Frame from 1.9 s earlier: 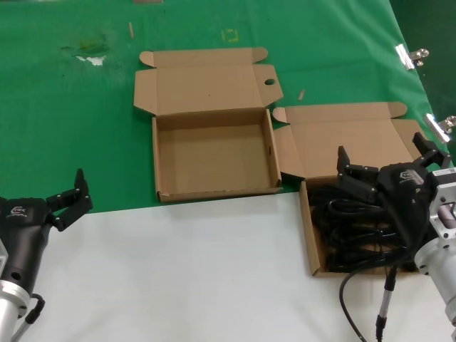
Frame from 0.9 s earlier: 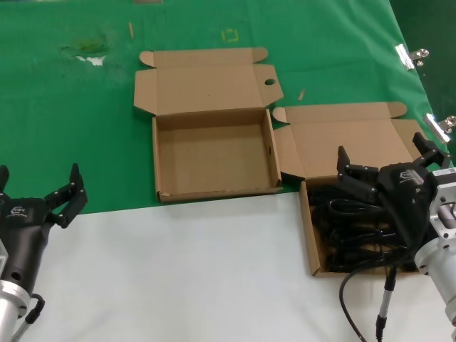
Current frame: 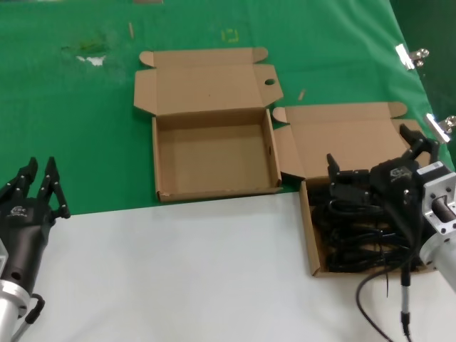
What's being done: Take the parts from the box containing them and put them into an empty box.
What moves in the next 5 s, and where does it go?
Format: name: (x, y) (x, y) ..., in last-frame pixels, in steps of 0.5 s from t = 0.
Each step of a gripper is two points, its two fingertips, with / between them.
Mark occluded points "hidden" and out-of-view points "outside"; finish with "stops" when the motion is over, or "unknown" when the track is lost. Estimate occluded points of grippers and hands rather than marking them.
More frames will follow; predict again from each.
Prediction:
bundled black power cable: (375, 212) (375, 212) (375, 212) (375, 212) (375, 212) (375, 212) (374, 210) (372, 203) (370, 196) (353, 174) (312, 128)
robot's left gripper: (30, 159)/(53, 159) (39, 158)/(45, 158) stops
robot's right gripper: (330, 156)/(400, 128) (323, 170)/(375, 114) (355, 202)/(377, 131) (384, 231)/(386, 159) (396, 234)/(395, 167) (386, 233)/(385, 181) (381, 224)/(380, 193) (380, 217)/(380, 206) (380, 212)/(380, 205) (365, 175)/(365, 168) (308, 133)/(309, 127)

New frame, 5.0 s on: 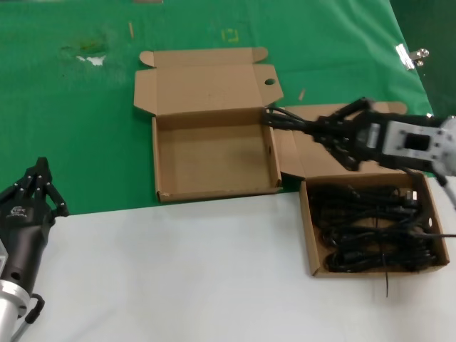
bundled black power cable: (312, 128) (249, 126) (218, 131) (211, 138) (210, 146) (209, 152) stops
robot's left gripper: (39, 158)/(44, 158) (39, 158)/(44, 158) (39, 158)/(44, 158) (39, 158)/(44, 158) (39, 158)/(44, 158) (39, 158)/(44, 158) (39, 158)/(44, 158) (35, 159)/(49, 159) (21, 161)/(60, 161) (8, 165)/(71, 165) (3, 167)/(74, 166)
robot's right gripper: (308, 133)/(309, 127) (245, 128)/(246, 122) (211, 137)/(211, 131) (208, 144)/(208, 137) (211, 149)/(210, 137) (232, 139)/(237, 104) (254, 133)/(270, 81) (255, 140)/(284, 81) (262, 143)/(305, 89) (278, 144)/(333, 101) (302, 146)/(366, 116)

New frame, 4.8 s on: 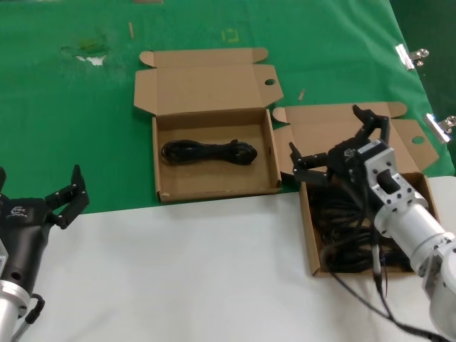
robot's left gripper: (4, 166)/(73, 166) outside/(77, 168) stops
robot's right gripper: (291, 145)/(352, 110) (320, 148)/(389, 126) (341, 150)/(413, 137) stops

